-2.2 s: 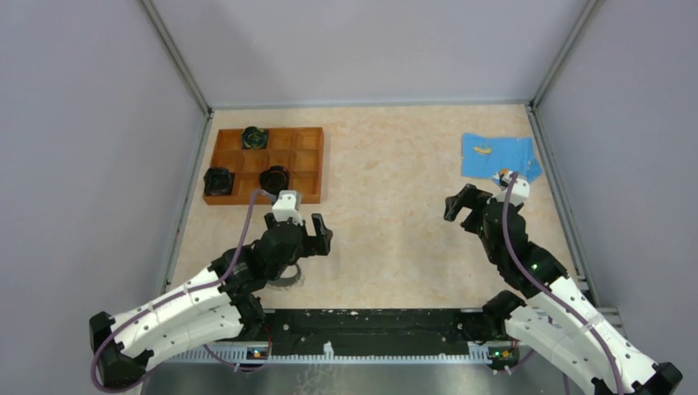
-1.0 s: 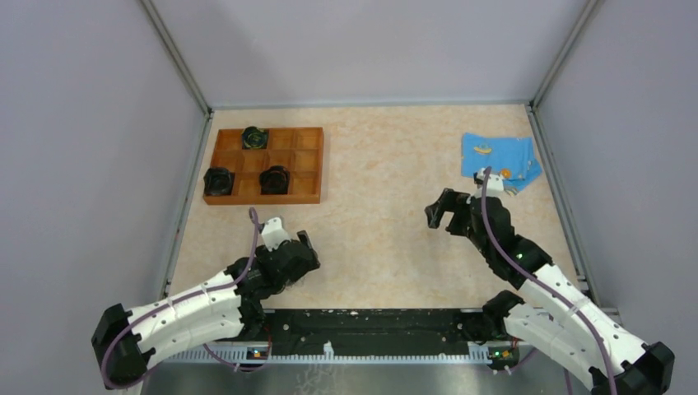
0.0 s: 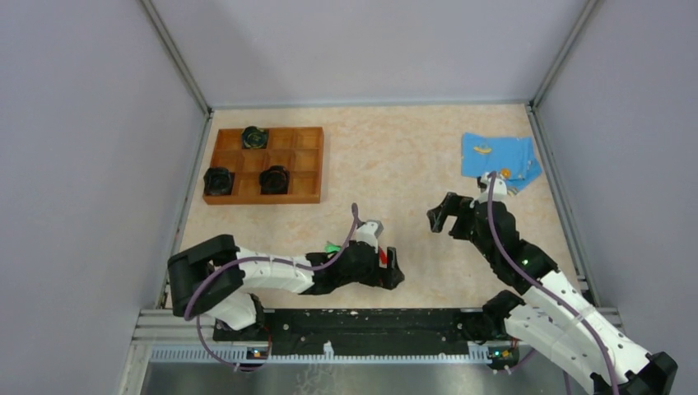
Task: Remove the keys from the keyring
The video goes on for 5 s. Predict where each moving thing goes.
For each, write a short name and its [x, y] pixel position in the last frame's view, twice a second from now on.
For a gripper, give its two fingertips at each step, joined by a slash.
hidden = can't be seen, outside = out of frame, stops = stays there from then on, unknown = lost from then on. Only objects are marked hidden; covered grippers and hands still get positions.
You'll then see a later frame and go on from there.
key with green tag: [334, 248] [339, 249] [344, 249] [348, 250] hidden hidden [346, 250] [345, 250] [345, 250] [353, 261] [378, 281]
robot's left gripper: [376, 269]/[401, 274] [342, 260]/[368, 261] [335, 267]/[353, 267] [345, 265]/[356, 265] [358, 261]/[360, 260] [358, 259]/[358, 259] [352, 269]/[353, 269] [346, 239]/[355, 239] [367, 232]/[374, 234] [357, 241]/[359, 242] [354, 262]/[359, 263]
robot's right gripper: [430, 212]/[460, 216] [407, 231]/[436, 230] [386, 251]/[404, 246] [386, 259]/[400, 259] [381, 263]/[392, 265] [376, 251]/[384, 253] [362, 250]/[369, 252] [391, 266]/[401, 269] [391, 292]/[396, 292] [387, 269]/[389, 270] [381, 231]/[394, 233]

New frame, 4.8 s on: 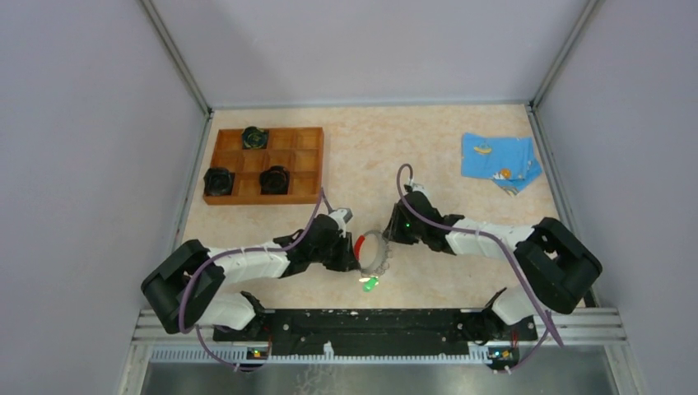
large metal keyring with red grip: [372, 252] [372, 252] [374, 251] [373, 246] [369, 239] [366, 238] [364, 235] [365, 234] [368, 234] [365, 231] [366, 226]
key with green tag: [369, 283] [396, 277] [396, 277] [393, 274] [386, 263] hidden [381, 256] [383, 260] hidden [375, 263] [385, 259]
robot's left gripper: [355, 264]/[358, 264] [349, 260]/[355, 260] [355, 252]/[358, 252] [356, 248]/[356, 248] [362, 255]/[363, 255] [351, 255]/[360, 254] [351, 245]/[358, 242] [358, 237]/[360, 236] [361, 234]/[361, 234] [356, 230]/[356, 230] [358, 223]/[358, 223]
robot's right gripper: [383, 235]/[390, 236] [390, 252]/[406, 253] [376, 251]/[388, 255] [381, 246]/[385, 249] [372, 241]/[376, 242] [373, 241]/[374, 241] [370, 235]/[370, 235] [370, 235]/[371, 235] [379, 230]/[393, 228] [409, 228]/[425, 209] [392, 269]/[402, 237]

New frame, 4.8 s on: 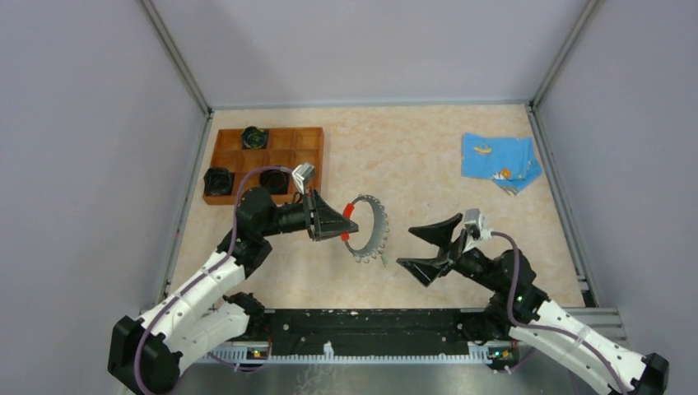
robot's right gripper: [397, 257]/[408, 229] [385, 270]/[397, 241] [381, 261]/[393, 238] [374, 261]/[382, 244] [372, 254]/[377, 243] [370, 250]/[374, 242] [370, 246]/[371, 245] [375, 254]/[375, 254] [379, 260]/[379, 259] stops

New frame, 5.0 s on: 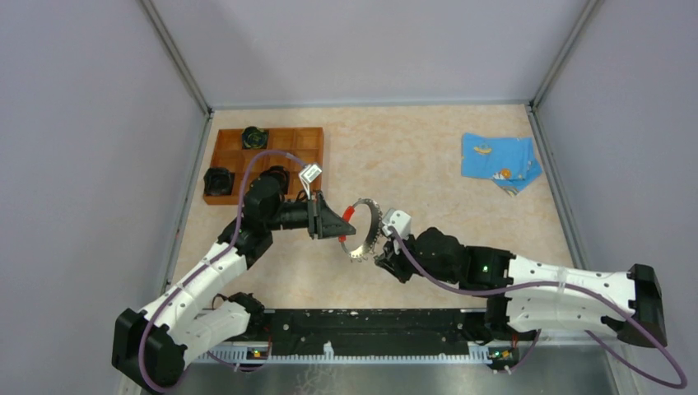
large metal keyring with red grip: [360, 229] [354, 246] [357, 260] [359, 260] [364, 266] [361, 261] [358, 260] [364, 260] [370, 273] [367, 280] [367, 287]
key with green tag: [378, 258] hidden hidden hidden hidden hidden hidden hidden hidden hidden [363, 279]
robot's left gripper: [354, 228]/[354, 228] [349, 248]/[349, 248] [343, 266]/[346, 266] [338, 257]/[343, 258] [351, 260]/[355, 263] [359, 251]/[364, 257] [362, 264]/[365, 267] [357, 237]/[361, 243] [356, 244]/[358, 249] [358, 255]/[361, 263] [361, 264]/[363, 274]
robot's right gripper: [376, 260]/[376, 259] [379, 262]/[380, 261] [382, 265]/[383, 264] [382, 262]/[383, 261] [383, 275]/[383, 275] [382, 260]/[382, 259] [379, 250]/[380, 249] [375, 250]/[376, 250] [368, 254]/[369, 253] [365, 269]/[365, 268] [363, 273]/[363, 272]

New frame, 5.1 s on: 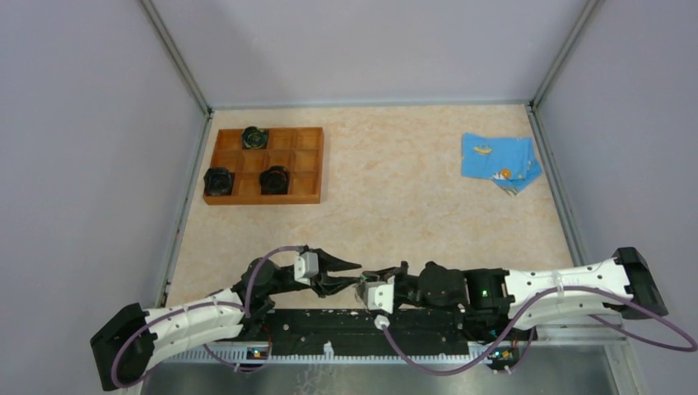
large metal keyring with red grip: [368, 289] [365, 291] [367, 291] [363, 293] [356, 294] [356, 293] [356, 292] [354, 288] [353, 285] [355, 282] [369, 270]
robot's left gripper: [361, 267]/[363, 278] [362, 272]/[363, 283] [363, 274]/[363, 284] [365, 274]/[365, 278] [363, 269]/[363, 269] [363, 265]/[363, 265] [362, 263]/[362, 263] [361, 260]/[361, 260] [359, 254]/[359, 254] stops
robot's right gripper: [362, 274]/[362, 273] [361, 276]/[361, 275] [360, 274]/[360, 273] [359, 271]/[359, 270] [361, 266]/[361, 265] [366, 265]/[367, 264] [368, 268]/[368, 268] [365, 266]/[365, 265] [363, 260]/[364, 259] [364, 255]/[364, 254] [366, 250]/[366, 249]

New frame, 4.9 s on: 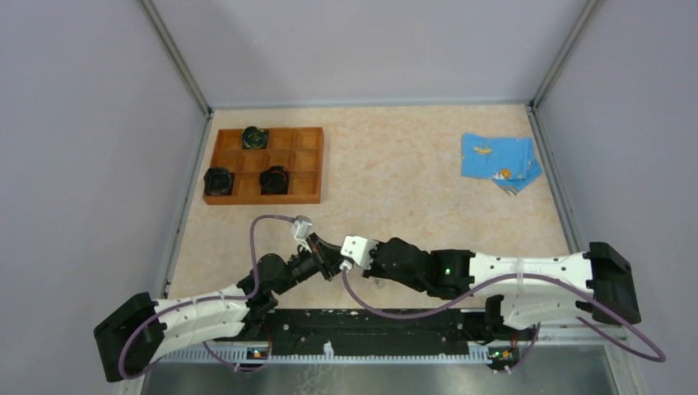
large metal keyring with red grip: [370, 270] [365, 271] [363, 269] [363, 266] [361, 261] [364, 251] [361, 248] [356, 252] [353, 255] [355, 249] [356, 247]
robot's left gripper: [360, 252]/[360, 252] [359, 251]/[359, 251] [358, 250]/[358, 250] [360, 253]/[360, 253] [362, 252]/[362, 252] [355, 250]/[359, 255] [351, 246]/[356, 254] [353, 243]/[358, 254] stops
robot's right gripper: [366, 250]/[366, 249] [366, 250]/[367, 249] [369, 250]/[369, 249] [371, 247]/[371, 246] [371, 249]/[371, 248] [367, 243]/[367, 242] [368, 240]/[368, 239] [361, 241]/[362, 240] [354, 240]/[355, 239] stops

